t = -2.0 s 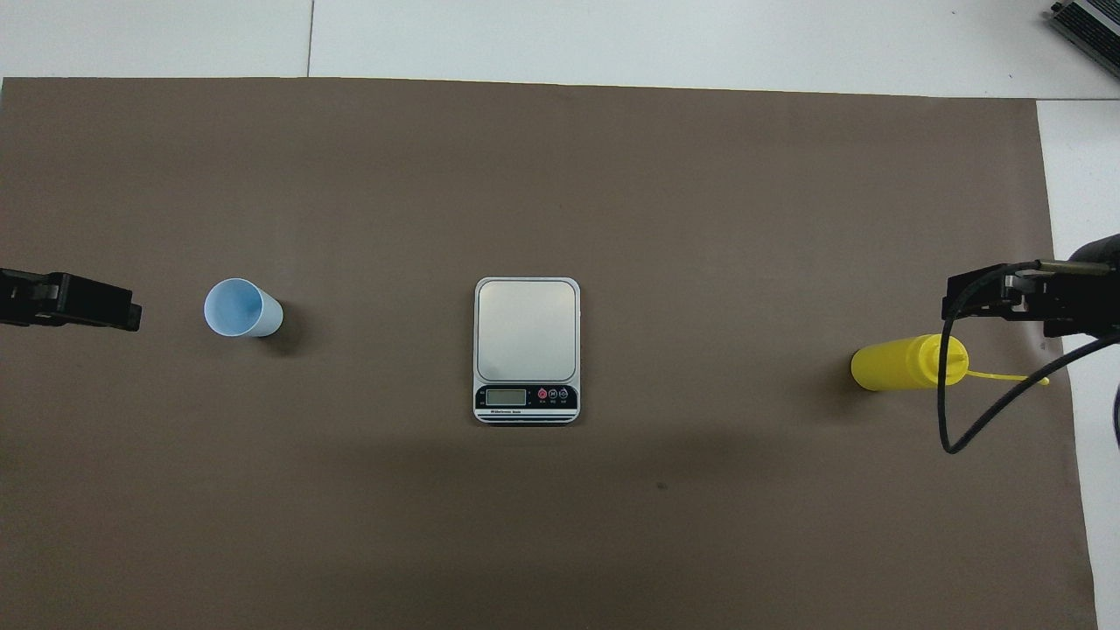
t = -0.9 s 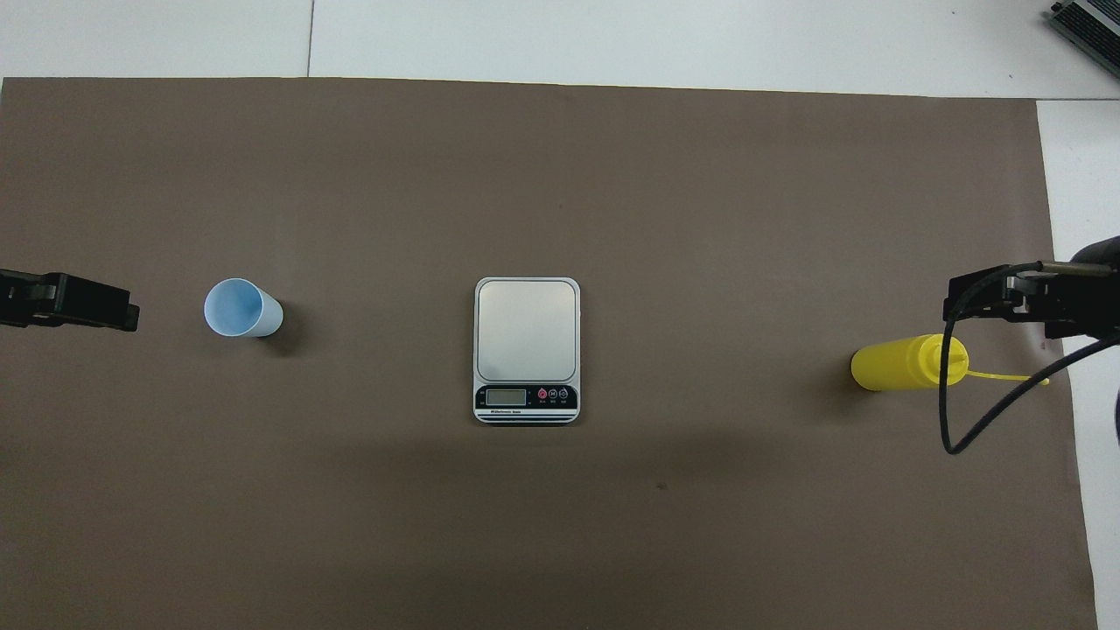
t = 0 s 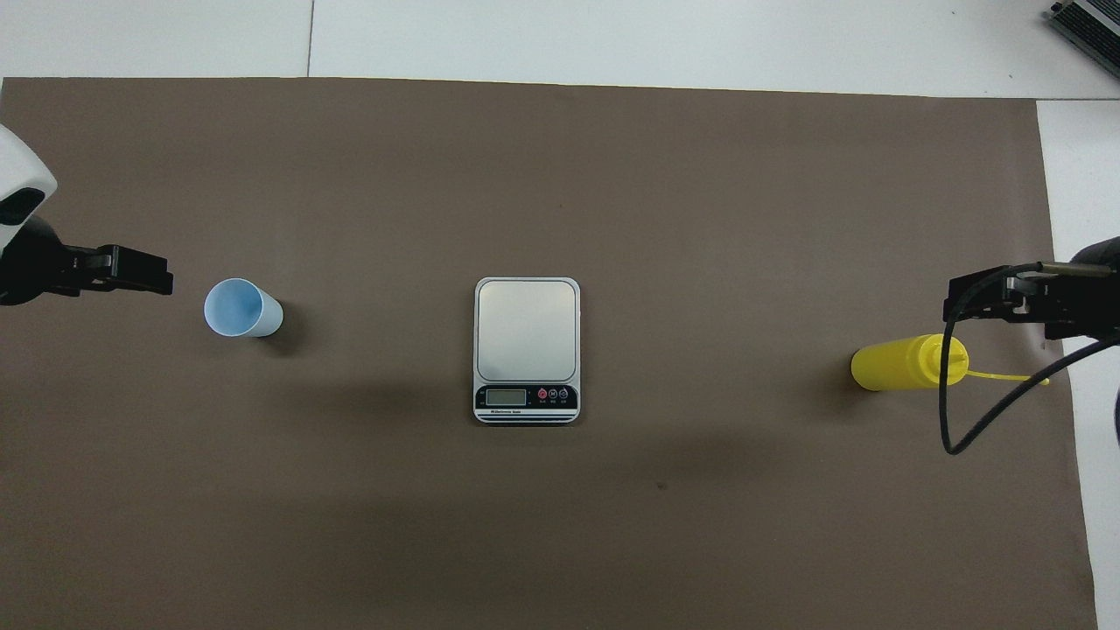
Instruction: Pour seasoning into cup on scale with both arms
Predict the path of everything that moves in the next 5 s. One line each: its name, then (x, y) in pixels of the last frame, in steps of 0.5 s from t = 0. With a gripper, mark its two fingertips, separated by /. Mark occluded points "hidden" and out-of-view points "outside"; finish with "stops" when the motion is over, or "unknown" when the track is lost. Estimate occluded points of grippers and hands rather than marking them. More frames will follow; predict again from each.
light blue cup: (243, 308) (243, 308) (243, 308) (243, 308) (241, 307) (254, 291) (341, 279) (471, 306) (515, 315) stops
robot's left gripper: (161, 282)/(74, 285) (208, 278)/(136, 284) (216, 292)/(150, 301) (234, 308)/(174, 318) (229, 315)/(215, 318) (199, 284)/(197, 285) (328, 278)/(326, 278) (445, 309)/(443, 309) (492, 312)/(490, 312) stops

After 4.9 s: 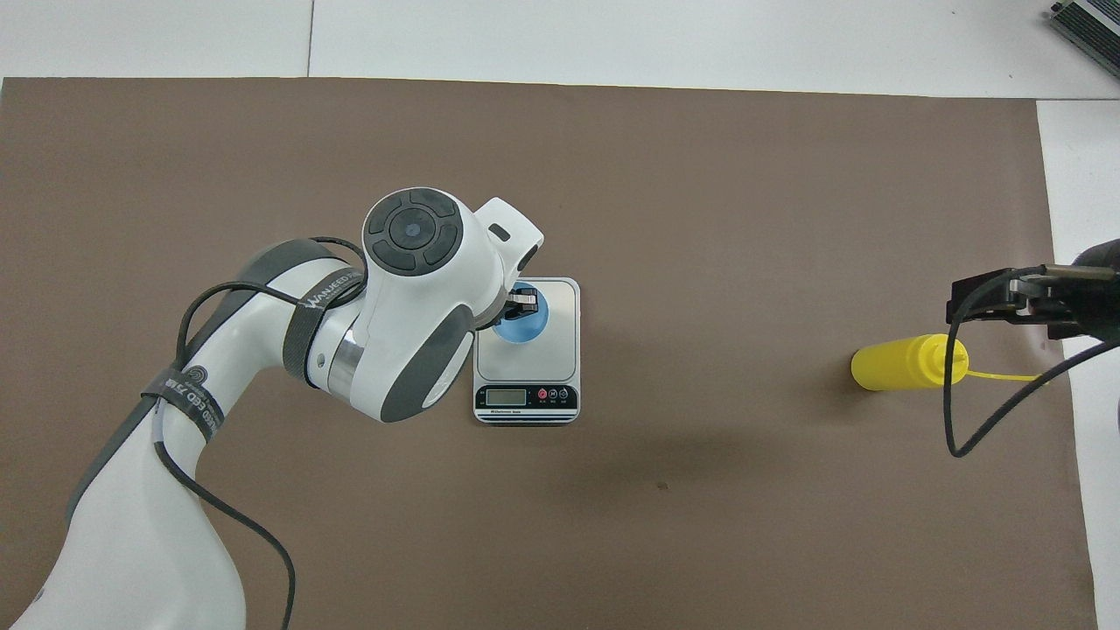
robot's left gripper: (493, 313)/(492, 313) (500, 321)/(495, 322) (465, 272)/(400, 281) (324, 259)/(242, 260) (202, 286)/(115, 278) (166, 298)/(72, 287) (150, 297)/(55, 287) (141, 302)/(43, 292) stops
robot's right gripper: (1052, 326)/(955, 312) (1051, 326)/(955, 312) (1053, 326)/(956, 313) (1062, 328)/(967, 321) (1084, 330)/(998, 340) (1090, 343)/(1020, 375) (1079, 365)/(1021, 400) (1032, 365)/(985, 404) (1000, 367)/(957, 406) (967, 364)/(927, 405) (951, 356)/(911, 399)

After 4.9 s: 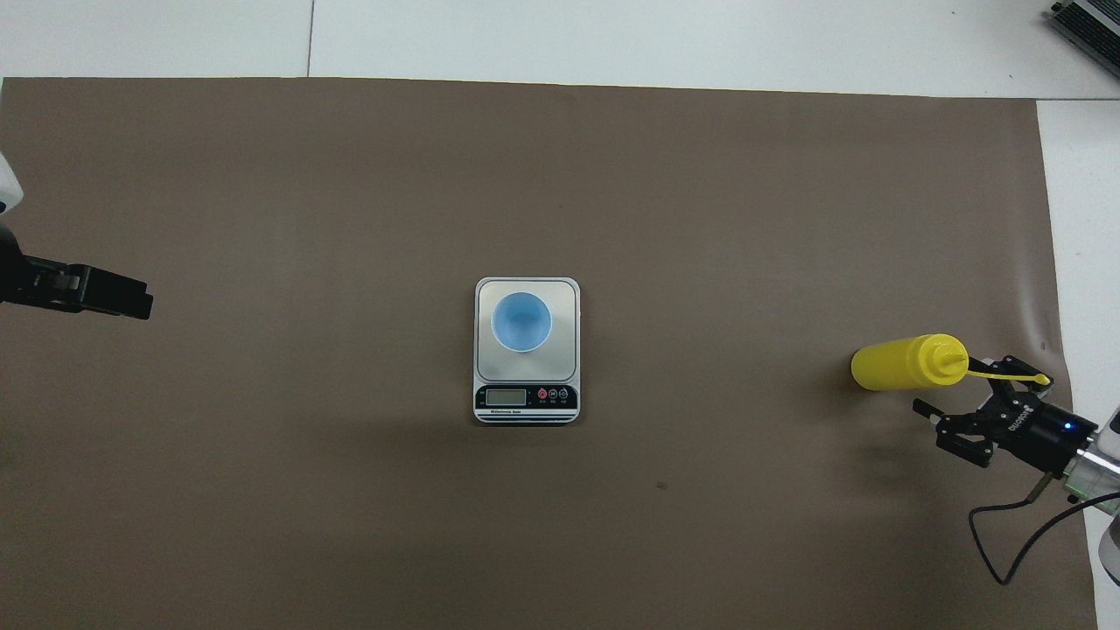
yellow squeeze bottle: (910, 362) (910, 362) (907, 359) (904, 355) (903, 353) (900, 337) (879, 308) (834, 289) (783, 276) (759, 273) (754, 264)
robot's right gripper: (955, 357)/(915, 400) (933, 349)/(894, 392) (906, 333)/(865, 373) (907, 330)/(864, 369) (894, 329)/(867, 354) (891, 315)/(866, 339) (873, 287)/(847, 314) (819, 260)/(791, 286) (777, 257)/(746, 283) (759, 253)/(728, 280) (757, 239)/(727, 269)

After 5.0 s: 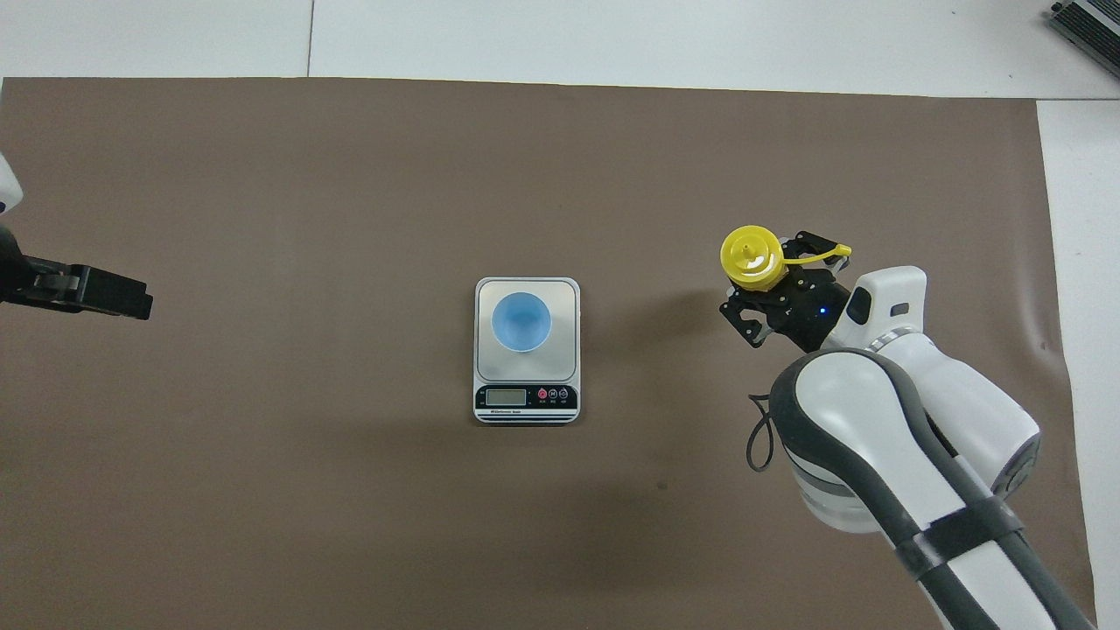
yellow squeeze bottle: (754, 264) (759, 257) (757, 249) (742, 241) (711, 233) (708, 231) (689, 222) (651, 224) (630, 231) (619, 254) (620, 268)
robot's right gripper: (757, 239)/(727, 269) (768, 229)/(741, 262) (763, 228)/(737, 261) (749, 235)/(723, 267) (721, 218)/(696, 253) (719, 202)/(703, 241) (688, 193)/(684, 234) (648, 194)/(655, 232) (629, 195)/(640, 232) (609, 231)/(623, 265) (614, 243)/(631, 276)

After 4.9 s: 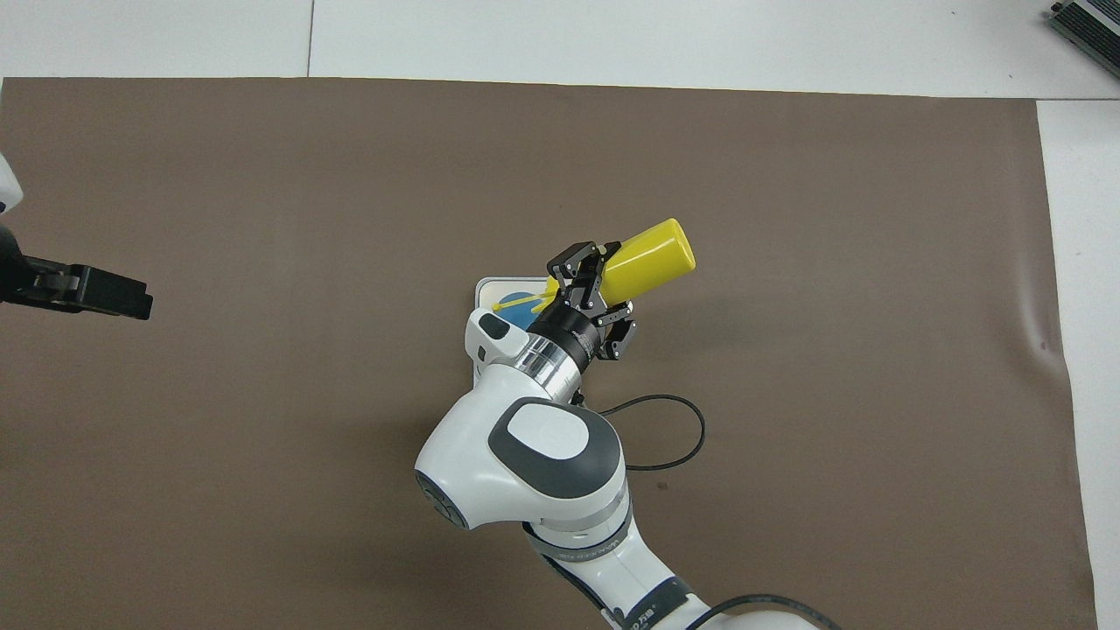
yellow squeeze bottle: (619, 268) (622, 272) (625, 275) (625, 275) (631, 268) (651, 264) (689, 271) (739, 265) (798, 255) (878, 253) (935, 264)
robot's right gripper: (614, 241)/(630, 274) (616, 248)/(634, 280) (616, 249)/(635, 281) (615, 249)/(634, 282) (619, 241)/(637, 274) (641, 233)/(651, 271) (690, 244)/(689, 286) (755, 228)/(741, 272) (806, 241)/(784, 283) (888, 233)/(866, 274) (935, 250)/(916, 288)

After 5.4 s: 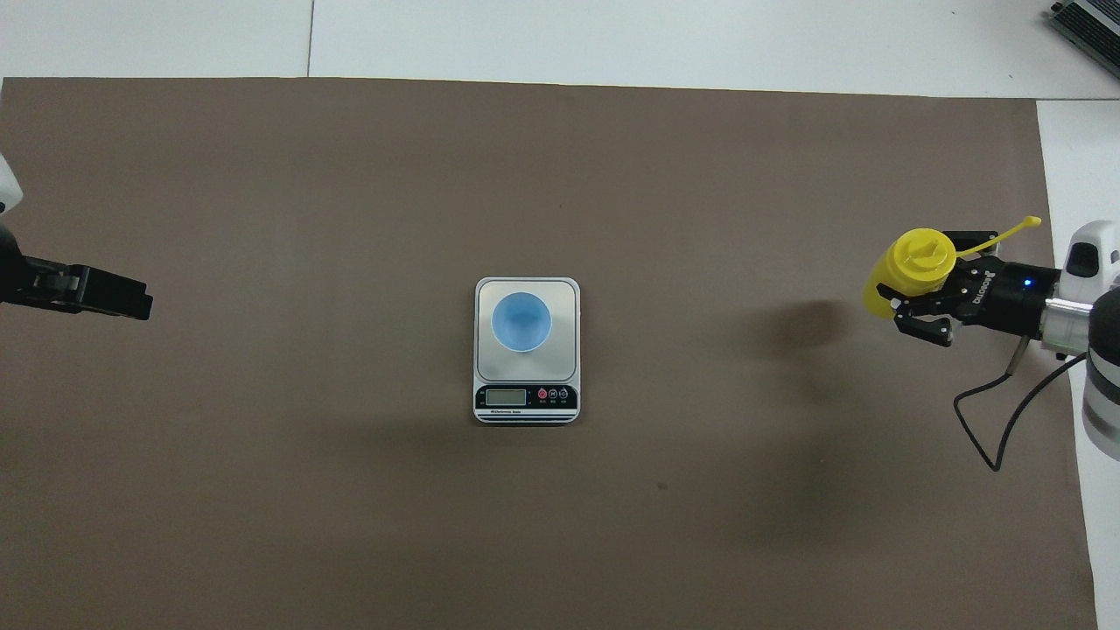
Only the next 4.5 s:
yellow squeeze bottle: (910, 271) (862, 283) (850, 291) (847, 296) stops
robot's right gripper: (893, 253)/(875, 286) (848, 262)/(828, 292) (835, 269)/(815, 298) (836, 275)/(815, 303) (849, 267)/(814, 316) (864, 263)/(826, 313) (906, 290)/(870, 341) (954, 309)/(920, 362) (1005, 304)/(967, 358) (1081, 292)/(1028, 345)

